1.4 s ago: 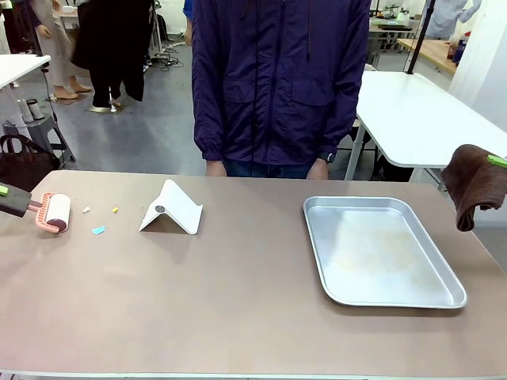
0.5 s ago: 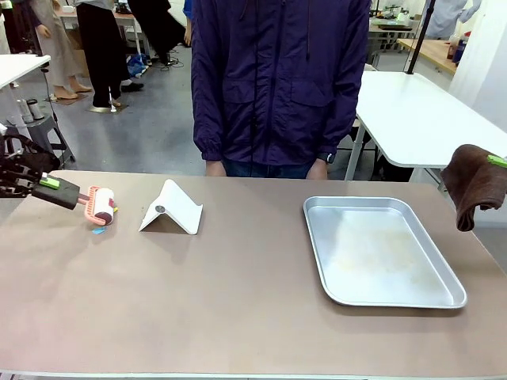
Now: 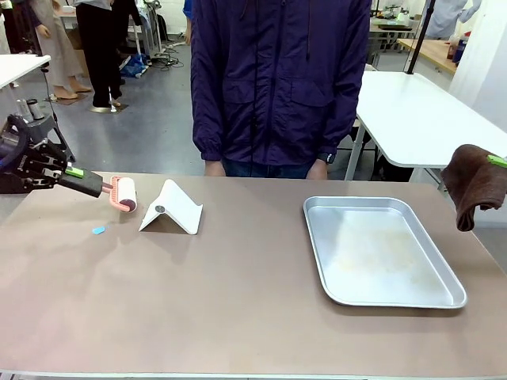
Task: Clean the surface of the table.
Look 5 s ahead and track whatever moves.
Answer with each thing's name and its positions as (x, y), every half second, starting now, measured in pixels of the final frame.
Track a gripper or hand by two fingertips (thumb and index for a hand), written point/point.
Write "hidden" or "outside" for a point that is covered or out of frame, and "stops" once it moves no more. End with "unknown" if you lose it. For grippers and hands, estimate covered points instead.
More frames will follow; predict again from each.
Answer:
pink lint roller with black handle: (100, 188) (65, 200) (31, 212) (4, 221) (7, 220) (19, 212) (37, 207) (42, 210) (43, 215) (58, 213) (76, 212)
robot's left gripper: (82, 175)/(78, 182) (57, 158)/(54, 165) outside outside outside outside (9, 192)/(6, 198) (19, 201)/(15, 207) (19, 202)/(15, 207) (33, 201)/(29, 206) (58, 198)/(54, 204)

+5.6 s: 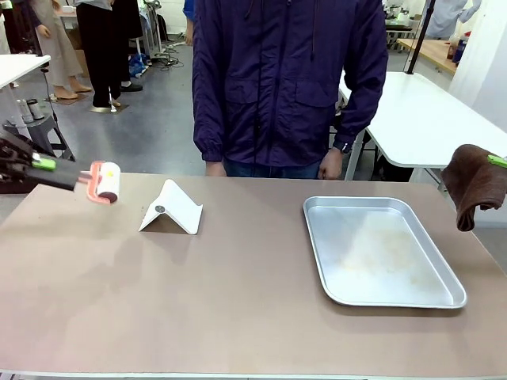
pink lint roller with black handle: (78, 178) (44, 181) (10, 184) (2, 186) (2, 187) (2, 186) (6, 180) (6, 181) (6, 181) (15, 176) (57, 151)
rolled brown towel: (475, 182) (475, 182) (475, 182) (475, 182) (475, 182) (472, 181) (447, 174) (449, 174) (451, 175) (439, 170) (369, 147)
yellow paper scrap: (109, 173) (65, 173) (21, 172) (11, 173) (9, 174) (11, 173) (17, 167) (18, 168) (18, 168) (31, 165) (94, 146)
hand on the right: (320, 177)/(326, 185) (319, 181)/(325, 189) (318, 184)/(324, 193) (319, 184)/(324, 194) (320, 184)/(326, 193) (313, 184)/(318, 193) stops
robot's left gripper: (56, 172)/(54, 178) outside outside outside outside outside outside outside outside outside (20, 132)/(22, 141)
robot's right gripper: (486, 164)/(488, 161) (486, 164)/(488, 161) (486, 164)/(488, 161) (486, 164)/(488, 161) (486, 164)/(488, 161) (483, 163)/(485, 160) (457, 156)/(459, 153) (460, 158)/(462, 154) (460, 158)/(462, 154) (459, 152)/(462, 149) (378, 128)/(379, 125)

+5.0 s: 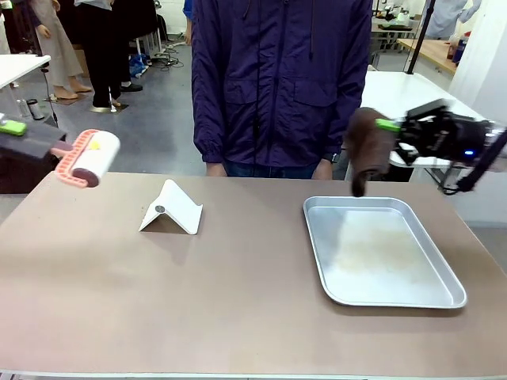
pink lint roller with black handle: (57, 151) (105, 155) (139, 168) (158, 165) (165, 166) (169, 170) (172, 185) (177, 194) (179, 195) stops
rolled brown towel: (369, 147) (301, 175) (260, 211) (267, 214) (267, 214) (265, 214) (256, 217) (256, 229) (256, 231) stops
yellow paper scrap: (94, 146) (143, 157) (172, 176) (188, 171) (193, 172) (194, 174) (195, 191) (199, 200) (200, 202) stops
robot's left gripper: (20, 132)/(22, 141) (86, 130)/(83, 138) (123, 142)/(118, 148) (148, 142)/(142, 147) (148, 142)/(142, 147) (157, 151)/(151, 156) (162, 166)/(155, 170) (168, 175)/(161, 178) (170, 176)/(163, 179) stops
robot's right gripper: (378, 128)/(379, 125) (289, 162)/(289, 159) (260, 192)/(260, 190) (267, 195)/(266, 193) (266, 196)/(265, 193) (265, 195)/(264, 192) (256, 197)/(256, 194) (255, 207)/(255, 204) (254, 211)/(254, 208) stops

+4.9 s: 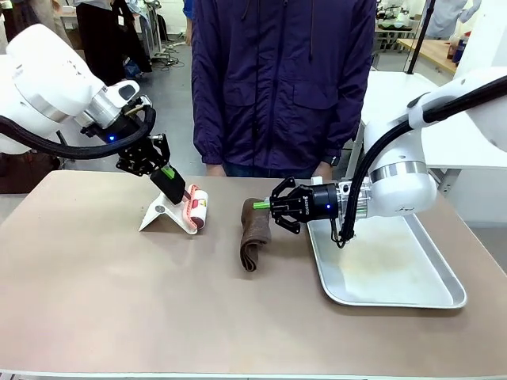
rolled brown towel: (255, 234) (255, 234) (255, 234) (255, 234) (256, 234) (257, 242) stops
robot's left gripper: (173, 178)/(166, 181) (170, 179)/(164, 182) (168, 179)/(162, 183) (165, 180)/(160, 185) (164, 181)/(159, 186) (165, 182)/(159, 187) (164, 180)/(158, 185) (162, 179)/(157, 183) (163, 174)/(144, 189) (162, 172)/(140, 190) (160, 163)/(139, 182)
robot's right gripper: (254, 211)/(253, 208) (254, 212)/(253, 209) (254, 212)/(253, 209) (254, 212)/(253, 209) (255, 212)/(255, 209) (264, 222)/(263, 219) (264, 231)/(263, 228) (265, 232)/(262, 227) (267, 237)/(259, 222) (274, 243)/(258, 214) (276, 243)/(259, 212)

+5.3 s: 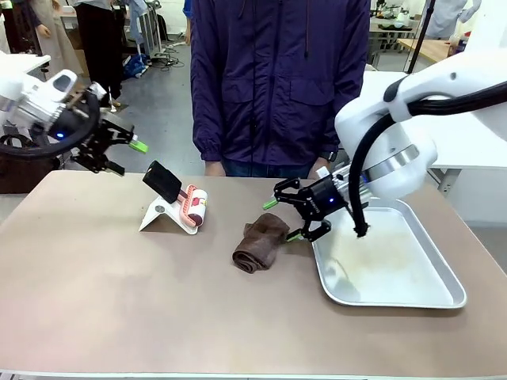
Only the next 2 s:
robot's left gripper: (146, 153)/(126, 173) (78, 154)/(71, 185) (34, 185)/(44, 217) stops
robot's right gripper: (285, 238)/(265, 209) (331, 230)/(311, 194) (420, 224)/(417, 174) (440, 214)/(451, 159) (445, 212)/(457, 157)

